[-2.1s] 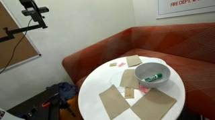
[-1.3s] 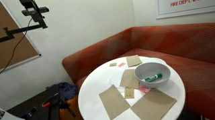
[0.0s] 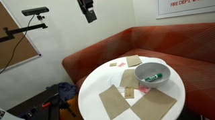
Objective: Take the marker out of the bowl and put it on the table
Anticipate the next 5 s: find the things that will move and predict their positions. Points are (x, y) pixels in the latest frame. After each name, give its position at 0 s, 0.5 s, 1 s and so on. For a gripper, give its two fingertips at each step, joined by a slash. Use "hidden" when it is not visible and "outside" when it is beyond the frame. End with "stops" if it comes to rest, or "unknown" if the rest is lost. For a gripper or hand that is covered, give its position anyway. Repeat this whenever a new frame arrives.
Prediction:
gripper: (95, 20)/(91, 22) (118, 28)/(111, 28) (134, 42)/(124, 39) (143, 54)/(131, 49) (144, 56)/(132, 51) (149, 68)/(137, 61) (154, 71)/(143, 64) (158, 74)/(146, 67) (159, 77)/(147, 70) (157, 79)/(149, 74) (154, 79)/(151, 78)

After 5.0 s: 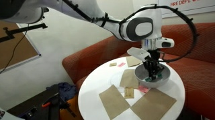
green and white marker: (152, 78) (152, 76) (150, 71) (144, 68) (135, 69) (125, 71) (119, 75) (120, 83) (121, 89) (120, 95) (119, 101)
gripper: (154, 79)/(151, 78) (153, 78)/(151, 77) (153, 72)/(150, 71) (148, 66)/(145, 65) (136, 64)/(135, 63) (124, 68)/(123, 67) (118, 77)/(119, 75) (120, 85)/(121, 83) (121, 92)/(122, 89) (117, 101)/(118, 98) (118, 106)/(118, 102)

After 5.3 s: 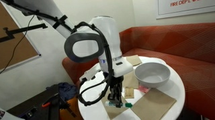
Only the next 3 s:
green and white marker: (119, 104) (119, 107) stops
gripper: (119, 107)/(120, 103) (119, 108)/(120, 104) (118, 111)/(120, 99) (118, 108)/(121, 93) (117, 94)/(119, 80) (109, 79)/(112, 67) (108, 74)/(111, 63)

